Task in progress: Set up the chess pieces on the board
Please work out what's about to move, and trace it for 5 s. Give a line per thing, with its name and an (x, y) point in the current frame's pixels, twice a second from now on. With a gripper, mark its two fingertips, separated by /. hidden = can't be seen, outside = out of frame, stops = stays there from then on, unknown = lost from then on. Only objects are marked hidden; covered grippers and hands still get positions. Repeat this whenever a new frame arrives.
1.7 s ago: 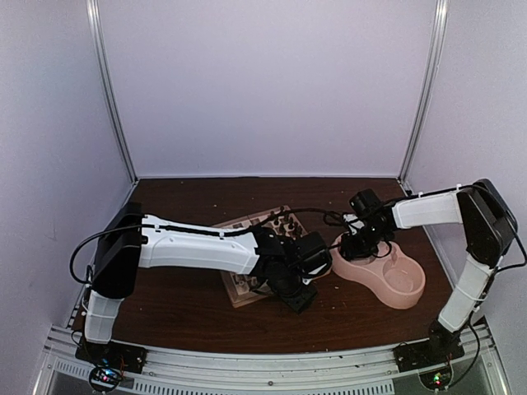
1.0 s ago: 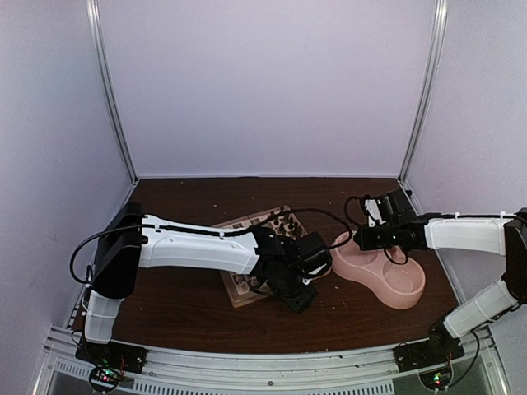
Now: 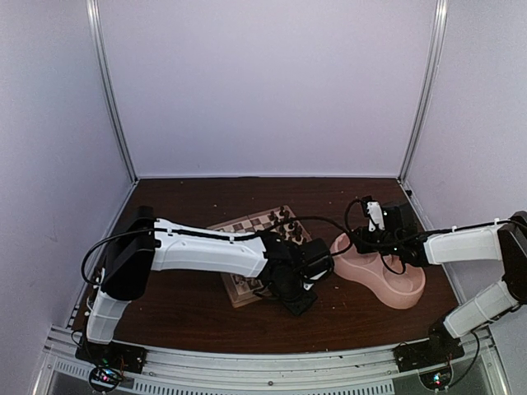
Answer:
white chess rook: hidden hidden hidden (208, 215) (215, 223) (216, 228) stops
white chess pawn: (350, 232) (350, 232) (349, 232) (348, 233) (348, 234) (348, 234) (348, 234) (348, 234) (347, 234) (335, 234) (321, 248)
robot's left gripper: (297, 304)/(302, 309) (294, 279)/(298, 282) (217, 214)/(222, 216) (207, 212)/(211, 213) (212, 220)/(217, 221) (214, 223)/(219, 224) (215, 226)/(221, 227) (215, 225)/(222, 226) (214, 225)/(223, 227) (203, 187)/(214, 190) (178, 199)/(203, 205)
robot's right gripper: (350, 236)/(353, 235) (350, 236)/(353, 235) (349, 237)/(352, 236) (347, 239)/(351, 238) (347, 239)/(350, 238) (347, 239)/(350, 238) (347, 239)/(350, 238) (347, 239)/(350, 239) (347, 239)/(350, 239) (334, 238)/(336, 237) (321, 253)/(323, 251)

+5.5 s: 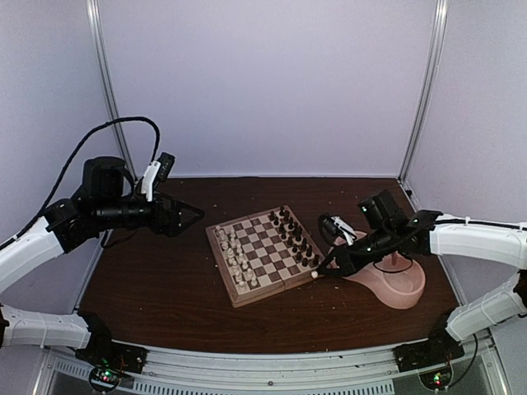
white chess pawn: (315, 274) (373, 318) (403, 335) (397, 332) (388, 331) (382, 334) (382, 334) (355, 290) (334, 252) (356, 239) (344, 252)
robot's left gripper: (184, 204)/(203, 214) (183, 218)/(202, 228) (202, 240)/(222, 254) (222, 242)/(241, 259) (226, 242)/(245, 260) (227, 247)/(246, 265) (228, 249)/(248, 267) (232, 250)/(250, 268) (275, 236)/(291, 269) (305, 226)/(318, 262) (302, 228)/(316, 264)
robot's right gripper: (318, 272)/(321, 270) (344, 291)/(350, 288) (357, 287)/(367, 283) (360, 283)/(374, 280) (383, 311)/(402, 314) (374, 332)/(390, 331) (377, 331)/(383, 330) (353, 287)/(358, 287) (331, 245)/(335, 248) (363, 227)/(368, 231) (359, 221)/(369, 225)

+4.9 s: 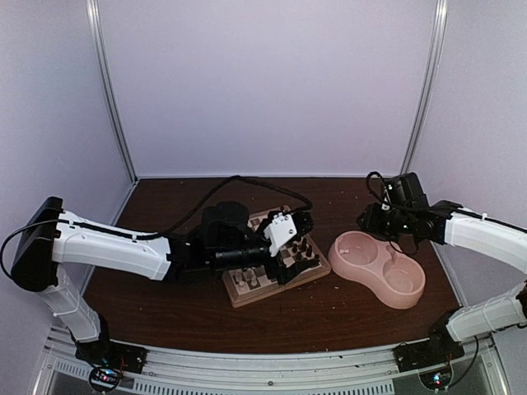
white chess pawn: (344, 251) (345, 254) hidden (357, 253) hidden hidden hidden (349, 258) (349, 258) hidden hidden
robot's left gripper: (303, 226)/(318, 262) (285, 225)/(303, 260) (271, 227)/(291, 258) (272, 222)/(294, 253) (282, 215)/(305, 245) (279, 215)/(302, 245) (278, 216)/(300, 246) (274, 221)/(297, 251) stops
robot's right gripper: (358, 220)/(370, 226) (360, 231)/(368, 234) (343, 249)/(352, 252) (348, 250)/(357, 249) (356, 236)/(365, 236) (353, 251)/(366, 250) (353, 261)/(368, 259) (354, 253)/(355, 253) (347, 244)/(358, 244) (346, 259)/(354, 258) (349, 253)/(353, 252)

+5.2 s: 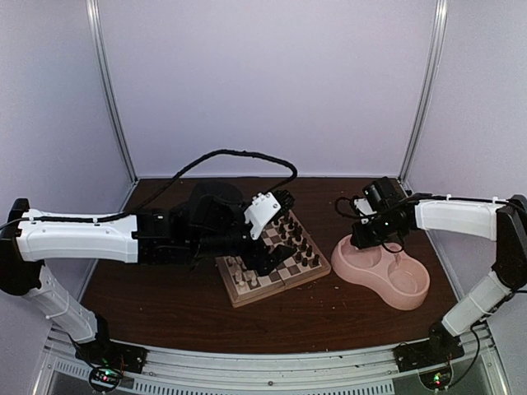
white chess pawn: hidden (347, 233) (341, 230) (334, 224) (330, 227) (328, 224) stops
robot's left gripper: (272, 221)/(294, 252) (285, 234)/(309, 252) (307, 223)/(327, 246) (319, 218)/(335, 240) (323, 219)/(333, 232) (325, 221)/(331, 229) (326, 225)/(328, 228) (327, 218)/(332, 225) stops
robot's right gripper: (352, 243)/(356, 242) (342, 227)/(345, 227) (339, 223)/(341, 226) (334, 216)/(335, 220) (328, 221)/(330, 225) (327, 218)/(328, 223) (329, 219)/(330, 224) stops

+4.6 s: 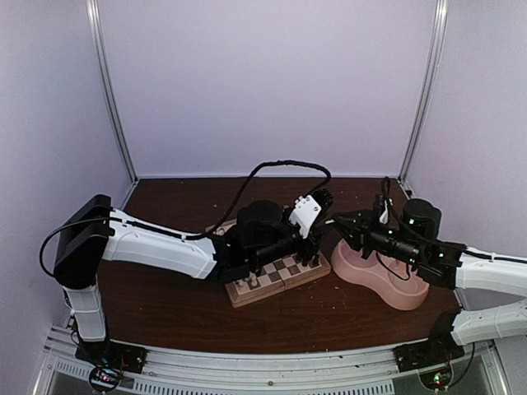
white chess pawn: (329, 221) (329, 221) (311, 220) (286, 218) (251, 214) (231, 215) (229, 220) (228, 224) (227, 227) stops
robot's left gripper: (327, 215)/(335, 225) (330, 220)/(334, 224) (327, 229)/(329, 232) (270, 208)/(272, 209) (233, 209)/(236, 210) (226, 213)/(229, 214) (227, 220)/(229, 221) (226, 226)/(228, 227) (226, 227)/(230, 228) (225, 225)/(232, 227) (211, 200)/(236, 209)
robot's right gripper: (332, 217)/(333, 223) (333, 218)/(333, 223) (342, 211)/(343, 228) (355, 218)/(367, 227) (356, 229)/(371, 234) (360, 231)/(376, 232) (360, 229)/(379, 229) (361, 228)/(380, 228) (361, 228)/(380, 228) (361, 228)/(380, 228) (361, 212)/(390, 212)

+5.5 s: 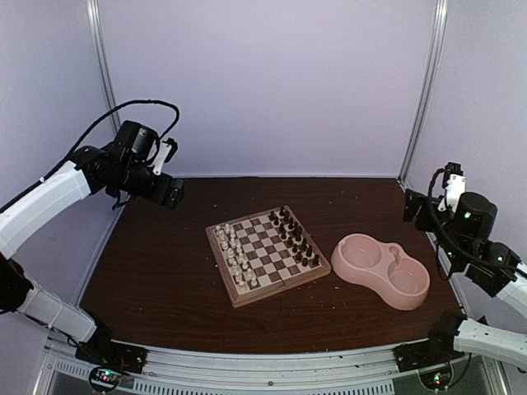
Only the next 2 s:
robot's left gripper: (153, 184)/(183, 195) (125, 209)/(156, 218) (115, 225)/(146, 229) (116, 227)/(146, 230) (124, 228)/(151, 232)
robot's right gripper: (405, 192)/(437, 198) (392, 199)/(425, 195) (395, 214)/(423, 213) (388, 217)/(415, 215) (387, 217)/(415, 215)

